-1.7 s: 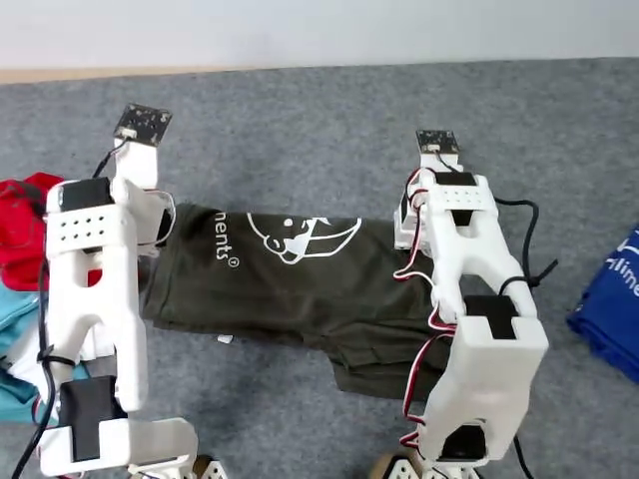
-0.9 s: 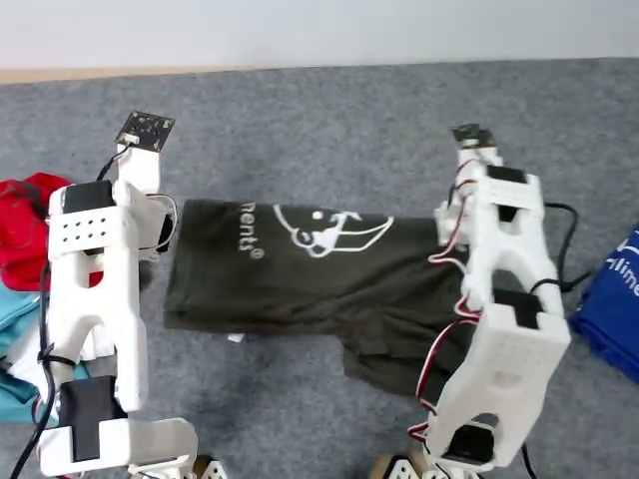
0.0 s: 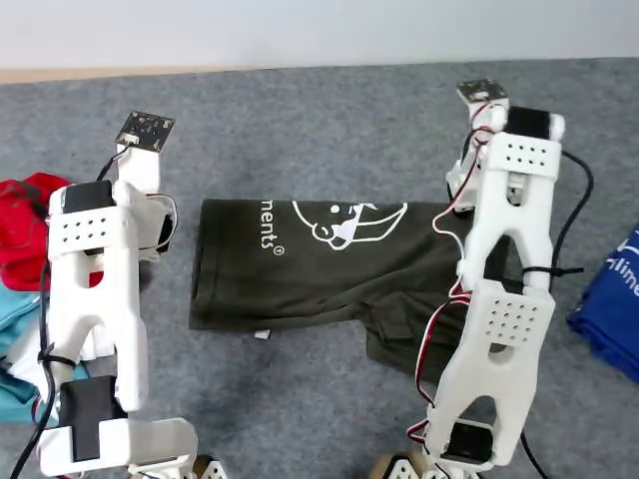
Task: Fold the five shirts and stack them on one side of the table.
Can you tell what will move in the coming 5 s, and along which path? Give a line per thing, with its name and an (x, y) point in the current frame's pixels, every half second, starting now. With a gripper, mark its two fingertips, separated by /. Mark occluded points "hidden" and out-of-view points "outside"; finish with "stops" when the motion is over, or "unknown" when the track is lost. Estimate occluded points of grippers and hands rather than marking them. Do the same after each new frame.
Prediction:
left gripper: (158, 265)/(138, 266) (169, 262)/(149, 261) (178, 259)/(158, 257) (178, 259)/(158, 257) (178, 259)/(158, 257) (179, 253)/(156, 251) (263, 282)/(237, 273) (365, 324)/(348, 306) (404, 356)/(394, 332) (433, 383)/(431, 354) (430, 388)/(431, 360)
right gripper: (463, 220)/(477, 219) (455, 273)/(470, 269) (448, 318)/(463, 311) (443, 329)/(457, 321) (437, 339)/(450, 331) (435, 349)/(449, 340) (467, 354)/(483, 346) (506, 334)/(525, 329) (501, 327)/(521, 323) (496, 321)/(517, 318) (496, 319)/(517, 317)

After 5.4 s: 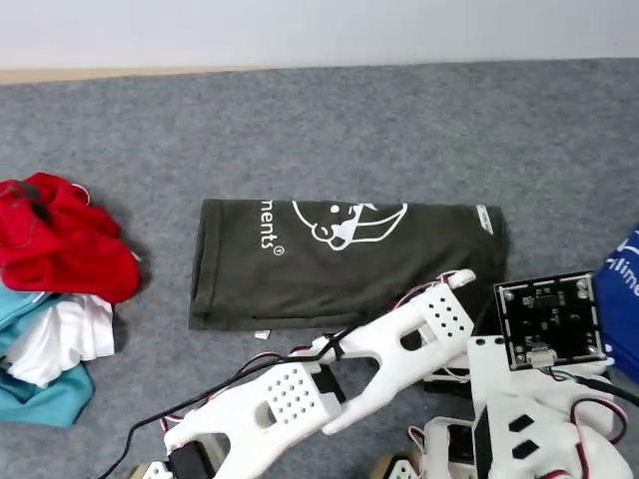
dark green t-shirt: (359, 276) (359, 276) (357, 273) (350, 265) stops
left gripper: (430, 388)/(431, 361) (432, 371)/(431, 362) (439, 353)/(435, 344) (436, 299)/(431, 291) (430, 280)/(425, 273) (413, 273)/(408, 267) (398, 276)/(385, 264) (393, 282)/(374, 264) (391, 285)/(371, 266) (377, 303)/(358, 283) (373, 300)/(355, 280)
right gripper: (495, 316)/(516, 313) (495, 316)/(516, 313) (495, 316)/(516, 313) (495, 316)/(516, 313) (494, 315)/(515, 312) (493, 313)/(514, 310) (493, 313)/(514, 310) (493, 313)/(514, 310) (493, 313)/(514, 310) (506, 315)/(527, 313) (514, 315)/(535, 315)

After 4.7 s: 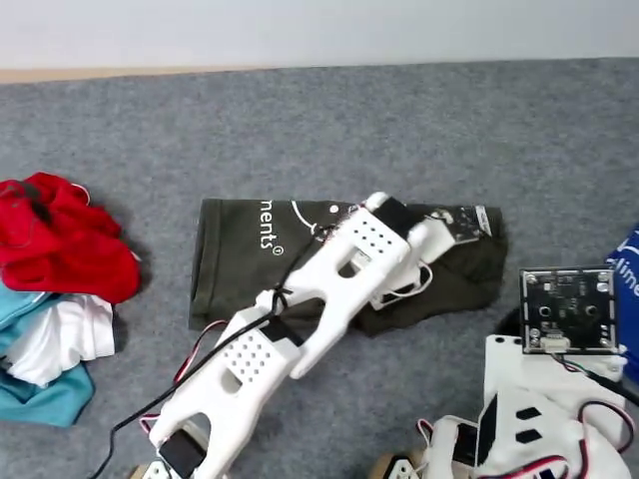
left gripper: (367, 313)/(349, 293) (377, 290)/(358, 271) (364, 279)/(343, 262) (350, 267)/(327, 252) (324, 249)/(299, 238) (241, 241)/(212, 236) (198, 226)/(168, 224) (199, 226)/(169, 224) (200, 230)/(170, 228) (201, 236)/(171, 234) (201, 237)/(172, 236)
right gripper: (514, 315)/(535, 315) (514, 315)/(535, 315) (514, 315)/(535, 315) (514, 315)/(535, 315) (514, 315)/(535, 315) (504, 324)/(525, 322) (482, 300)/(499, 297) (459, 289)/(473, 285) (446, 281)/(458, 276) (440, 275)/(452, 270) (453, 264)/(465, 260)

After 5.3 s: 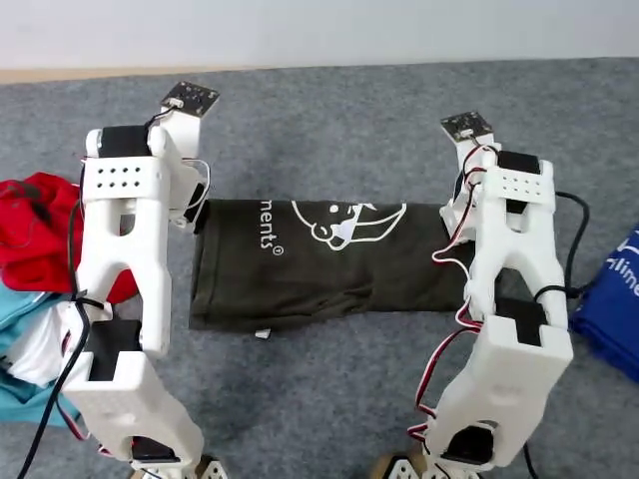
left gripper: (201, 237)/(172, 236) (201, 237)/(172, 235) (201, 236)/(172, 234) (202, 236)/(173, 234) (186, 234)/(157, 234) (145, 225)/(115, 231) (86, 230)/(57, 244) (38, 257)/(12, 275) (84, 264)/(56, 276) (178, 265)/(146, 266) (218, 272)/(181, 271)
right gripper: (464, 257)/(476, 253) (447, 260)/(459, 256) (430, 263)/(442, 259) (413, 266)/(425, 261) (394, 278)/(405, 272) (390, 267)/(401, 261) (352, 254)/(363, 248) (278, 260)/(289, 252) (259, 263)/(269, 256) (327, 232)/(339, 227) (438, 206)/(452, 204)

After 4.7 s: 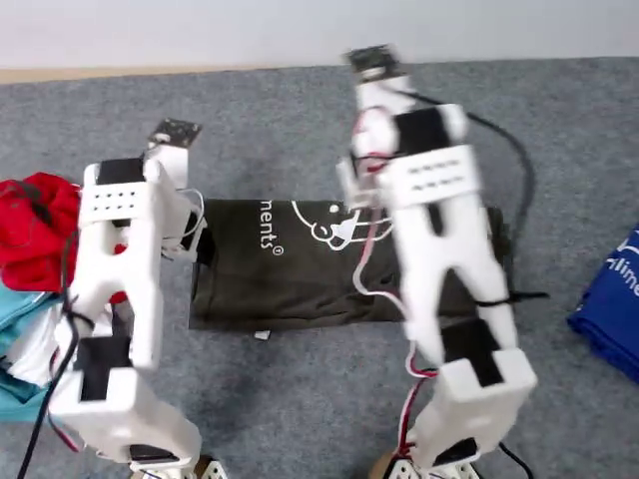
dark green t-shirt: (348, 262) (348, 262) (348, 262) (330, 259) (312, 256) (331, 257) (359, 260) (381, 261) stops
left gripper: (208, 267)/(175, 266) (225, 274)/(185, 273) (228, 272)/(189, 270) (205, 256)/(179, 255) (181, 240)/(170, 240) (248, 242)/(240, 240) (337, 249)/(329, 245) (409, 254)/(400, 246) (414, 251)/(393, 235) (269, 217)/(244, 215) (124, 182)/(95, 195)
right gripper: (373, 216)/(386, 212) (481, 200)/(495, 200) (499, 200)/(513, 202) (529, 208)/(543, 212) (559, 217)/(573, 222) outside outside outside (616, 264)/(628, 274) (552, 256)/(565, 263) (487, 248)/(502, 251)

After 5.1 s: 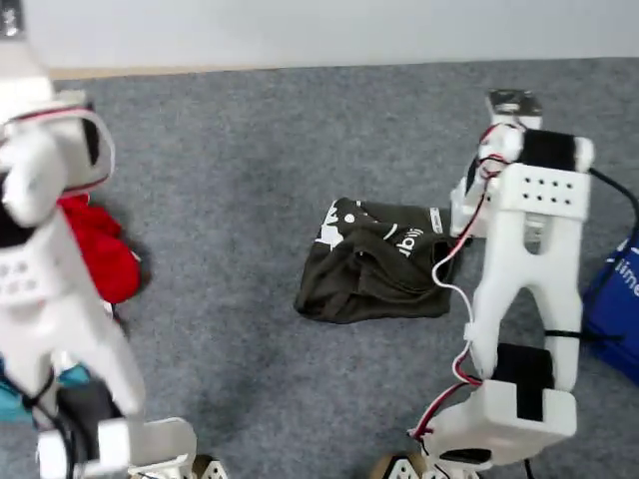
left gripper: (95, 175)/(65, 191) (80, 252)/(53, 269) (97, 279)/(69, 293) (105, 284)/(76, 296) (110, 284)/(82, 296) stops
right gripper: (474, 246)/(489, 249) (437, 254)/(458, 255) (418, 250)/(442, 250) (418, 243)/(439, 242) (423, 248)/(441, 247) (421, 251)/(434, 249) (420, 236)/(429, 233) (428, 217)/(437, 213) (429, 198)/(448, 190) (402, 215)/(421, 206) (369, 240)/(384, 231)

